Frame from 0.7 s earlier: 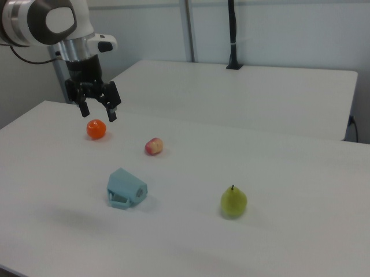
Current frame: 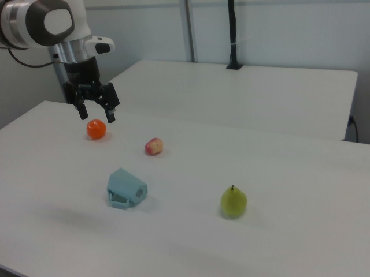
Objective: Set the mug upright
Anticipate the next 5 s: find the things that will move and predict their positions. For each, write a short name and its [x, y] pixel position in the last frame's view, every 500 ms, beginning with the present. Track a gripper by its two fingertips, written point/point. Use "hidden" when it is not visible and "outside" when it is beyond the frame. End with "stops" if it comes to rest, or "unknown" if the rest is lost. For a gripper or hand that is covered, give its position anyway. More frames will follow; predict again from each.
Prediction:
light blue mug: [127, 188] [127, 188] [127, 188] [127, 188] [126, 187] [125, 182] [124, 177] [112, 162] stops
black robot gripper: [84, 118]/[111, 122] [88, 139]/[109, 136] [94, 158]/[111, 150] [106, 169]/[120, 163] [116, 177]/[128, 173] [121, 175]/[130, 172] [126, 172]/[131, 172] [118, 160]/[123, 159] [118, 162]/[122, 161] [108, 159]/[127, 158] [100, 140]/[125, 142]

